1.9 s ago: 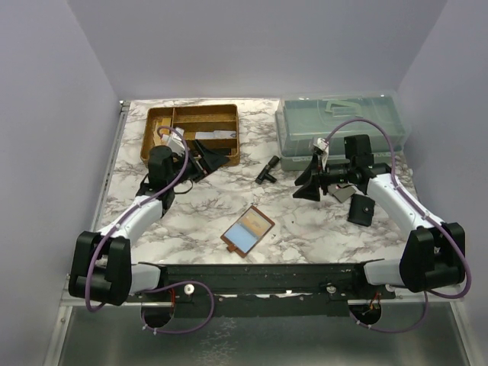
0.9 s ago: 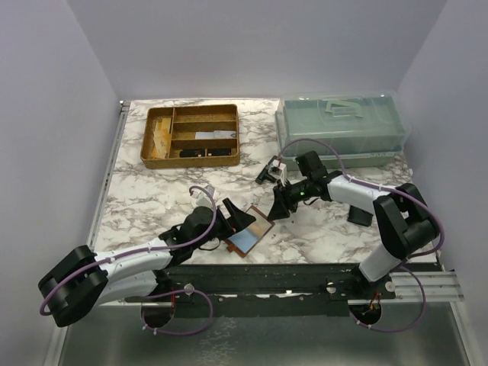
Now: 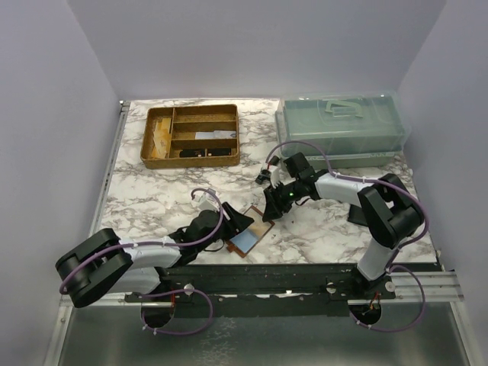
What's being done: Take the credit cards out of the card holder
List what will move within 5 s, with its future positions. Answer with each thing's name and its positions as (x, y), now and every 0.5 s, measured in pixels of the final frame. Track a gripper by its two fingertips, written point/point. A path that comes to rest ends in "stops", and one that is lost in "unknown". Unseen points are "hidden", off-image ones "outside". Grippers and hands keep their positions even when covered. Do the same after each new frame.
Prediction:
robot's right gripper: (263, 220)/(267, 216) (262, 223)/(266, 219) (261, 223)/(265, 219) (260, 224)/(263, 220) (260, 225)/(264, 221) (260, 226)/(263, 223) (260, 224)/(263, 222) (262, 224)/(264, 221) (261, 226)/(264, 223) (260, 226)/(263, 224) (260, 228)/(261, 227)

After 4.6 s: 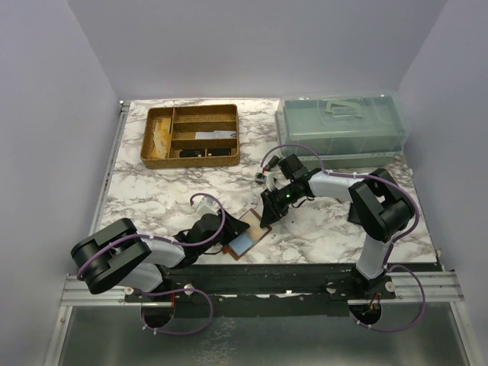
gold card with black stripe: (254, 226) (254, 227) (253, 220) (254, 223) (251, 228) (250, 230) (248, 231) (245, 234) (244, 236) (239, 239) (245, 234)
robot's left gripper: (244, 228)/(248, 225) (244, 228)/(249, 224) (238, 227)/(249, 218) (238, 228)/(249, 219) (240, 227)/(250, 216) (242, 228)/(251, 217) (241, 229)/(247, 223) (236, 232)/(243, 226) (237, 228)/(242, 222) (234, 232)/(240, 227) (237, 224)/(241, 220)
robot's right gripper: (260, 227)/(262, 224) (260, 227)/(261, 227) (260, 217)/(260, 217) (260, 219)/(260, 219) (255, 232)/(255, 230) (254, 235)/(255, 233) (253, 238)/(253, 236) (253, 233)/(254, 228) stops

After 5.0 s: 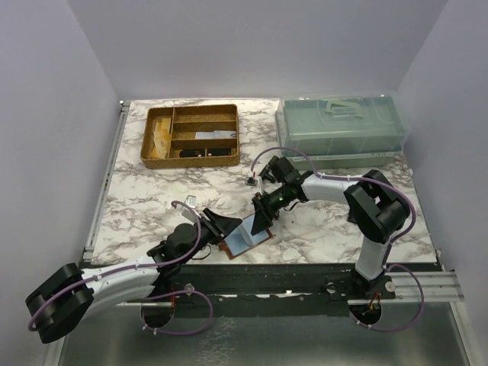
robot's left gripper: (237, 223)/(241, 220) (235, 229)/(240, 225) (228, 235)/(238, 227) (228, 235)/(239, 228) (227, 236)/(239, 228) (234, 233)/(244, 225) (240, 229)/(249, 221) (247, 226)/(257, 219) (256, 219)/(265, 212) (247, 219)/(257, 210) (230, 233)/(242, 223)
robot's right gripper: (251, 234)/(254, 230) (251, 234)/(254, 229) (251, 234)/(254, 230) (252, 234)/(254, 230) (252, 235)/(254, 230) (252, 235)/(255, 231) (252, 235)/(255, 231) (256, 225)/(261, 219) (264, 216)/(269, 211) (262, 215)/(264, 212) (253, 230)/(257, 227)

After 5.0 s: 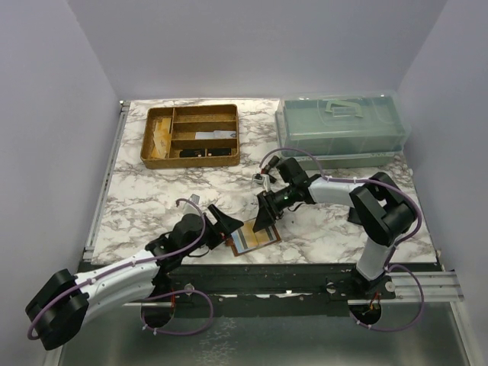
brown card holder: (254, 235) (254, 235) (254, 235) (254, 235) (254, 235) (254, 235) (253, 236) (248, 232) (251, 224) (252, 221) (247, 220)
gold card with black stripe: (246, 237) (247, 236) (247, 236) (248, 235) (250, 235) (252, 234) (251, 233) (249, 230) (254, 222) (259, 217) (262, 212)
robot's left gripper: (230, 233)/(242, 223) (233, 233)/(242, 226) (233, 229)/(242, 222) (233, 232)/(242, 224) (236, 231)/(244, 225) (240, 230)/(247, 224) (246, 227)/(246, 227) (242, 223)/(242, 223) (245, 218)/(245, 218) (248, 213)/(248, 213) (243, 209)/(243, 209)
robot's right gripper: (254, 230)/(256, 227) (254, 230)/(258, 228) (253, 230)/(257, 228) (253, 229)/(257, 228) (253, 229)/(257, 228) (253, 229)/(257, 228) (253, 229)/(257, 228) (255, 225)/(258, 223) (255, 224)/(256, 224) (259, 219)/(259, 220) (267, 212)/(267, 212)

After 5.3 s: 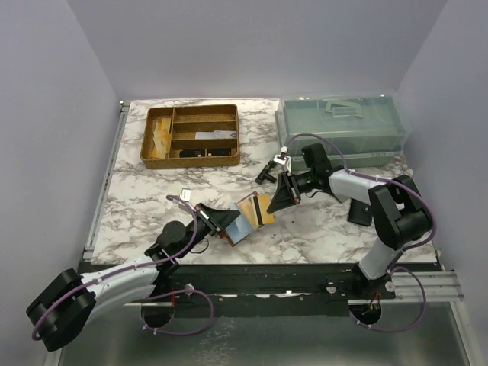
brown card holder: (244, 220) (247, 227) (250, 234) (254, 231) stops
gold card with black stripe: (263, 209) (265, 207) (268, 204) (268, 204) (268, 205) (268, 205) (268, 206) (269, 205) (232, 181) (182, 147) (160, 139)
robot's left gripper: (239, 211)/(239, 211) (240, 226)/(240, 226) (256, 220)/(256, 220) (247, 224)/(249, 223) (227, 218)/(236, 214) (228, 218)/(239, 215) (250, 206)/(259, 205) (267, 202)/(267, 202) (232, 180)/(232, 180) (174, 135)/(174, 135) (160, 123)/(160, 123)
robot's right gripper: (268, 210)/(268, 210) (271, 206)/(271, 206) (272, 206)/(272, 206) (272, 206)/(272, 206) (272, 206)/(272, 206) (272, 206)/(272, 206) (272, 207)/(272, 207) (272, 207)/(272, 207) (273, 204)/(273, 199) (274, 201)/(275, 193) (274, 201)/(275, 193)

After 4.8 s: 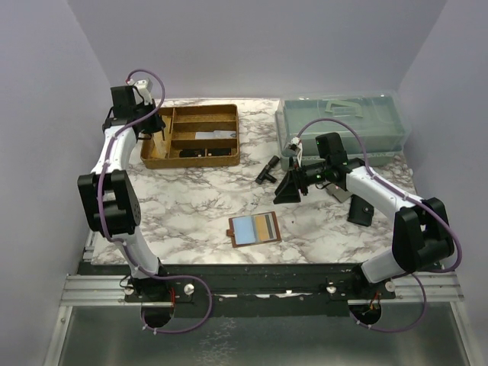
robot's left gripper: (163, 125)/(163, 125) (160, 127)/(160, 127) (150, 130)/(158, 127) (142, 99)/(153, 95) (163, 145)/(177, 135) (205, 177)/(218, 172) (195, 188)/(215, 184) (203, 192)/(220, 188) (223, 216)/(235, 209) (248, 223)/(260, 219) (256, 225)/(262, 223)
robot's right gripper: (274, 201)/(275, 193) (274, 201)/(275, 193) (274, 201)/(275, 193) (274, 202)/(276, 193) (287, 194)/(288, 180) (313, 179)/(318, 166) (318, 188)/(329, 169) (320, 195)/(331, 176) (315, 202)/(320, 185) (286, 218)/(287, 208) (275, 220)/(278, 218)

